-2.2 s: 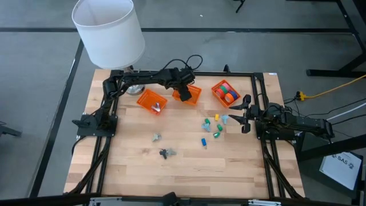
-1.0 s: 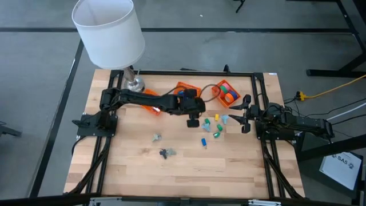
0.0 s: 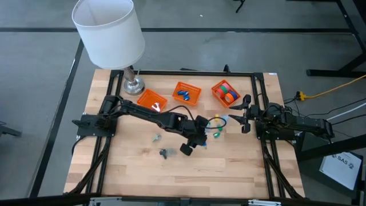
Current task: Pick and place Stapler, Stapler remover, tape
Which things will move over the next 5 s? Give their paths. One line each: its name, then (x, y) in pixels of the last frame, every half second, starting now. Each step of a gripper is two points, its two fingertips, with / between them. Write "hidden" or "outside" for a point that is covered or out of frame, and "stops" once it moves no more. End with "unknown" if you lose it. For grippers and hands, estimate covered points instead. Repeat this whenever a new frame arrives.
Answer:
blue mini stapler: (204, 142) (204, 142) (204, 142) (204, 143) (204, 144) hidden hidden hidden (193, 89) hidden hidden
robot's left gripper: (205, 137)/(202, 143) (208, 136)/(206, 141) (206, 136)/(202, 143) (206, 138)/(201, 145) (204, 141)/(202, 143) (201, 136)/(200, 138) (197, 118)/(196, 120) (195, 97)/(194, 100) (191, 88)/(191, 90) stops

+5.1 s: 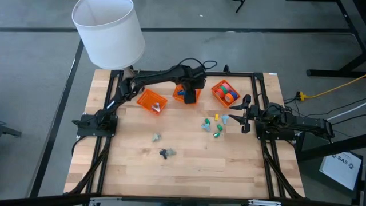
robot's left gripper: (192, 89)/(193, 93) (195, 96)/(195, 100) (202, 108)/(203, 112) (207, 116)/(208, 121) (200, 117)/(201, 121) (200, 124)/(200, 129) (199, 120)/(200, 127) (203, 121)/(204, 127) (207, 124)/(206, 130) (207, 130)/(206, 137) (206, 133)/(206, 135)

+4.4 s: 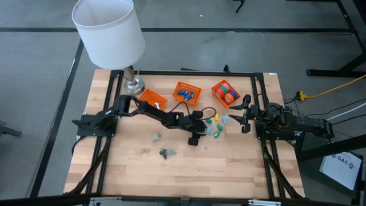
light blue staple remover: (208, 130) (208, 130) (207, 130) (206, 124) (203, 109) (191, 101) (174, 98) (160, 100) hidden hidden hidden
robot's left gripper: (207, 129)/(206, 136) (206, 132)/(206, 136) (207, 132)/(207, 133) (203, 125)/(203, 126) (199, 105)/(200, 106) (192, 102)/(193, 103) (170, 100)/(171, 101) (154, 98)/(155, 99) (147, 100)/(147, 100) (144, 98)/(147, 99) (157, 98)/(161, 101)

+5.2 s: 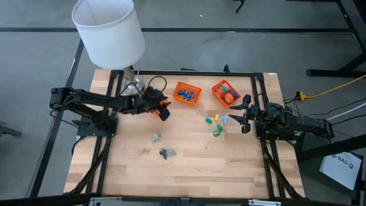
robot's left gripper: (168, 98)/(171, 102) (184, 113)/(185, 118) (204, 116)/(204, 121) (208, 113)/(208, 118) (209, 116)/(208, 120) (211, 117)/(209, 122) (212, 116)/(211, 121) (216, 111)/(215, 116) (214, 111)/(213, 116) (212, 118)/(211, 123) (212, 118)/(211, 123)

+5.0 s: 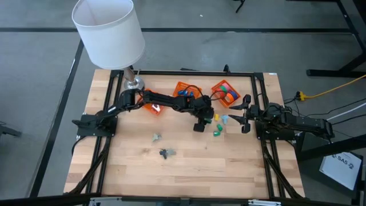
green mini stapler: (208, 121) (208, 120) (208, 119) hidden hidden hidden hidden (184, 96) stops
robot's left gripper: (212, 118)/(211, 123) (208, 120)/(207, 124) (209, 118)/(209, 121) (209, 111)/(209, 114) (201, 96)/(201, 99) (187, 89)/(188, 92) (190, 91)/(192, 94) (210, 114)/(210, 118) (219, 127)/(219, 133) (217, 131)/(218, 139) (217, 131)/(219, 140)

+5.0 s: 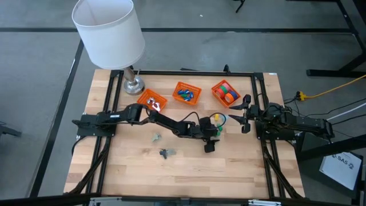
green mini stapler: (217, 134) hidden hidden hidden hidden hidden hidden hidden (180, 96) stops
robot's left gripper: (217, 131)/(219, 140) (217, 134)/(218, 136) (211, 126)/(211, 128) (203, 102)/(203, 104) (189, 88)/(190, 91) (187, 90)/(190, 95) (184, 92)/(186, 99) (181, 105)/(183, 113) (174, 128)/(176, 136) (160, 135)/(162, 142) (151, 140)/(155, 146)

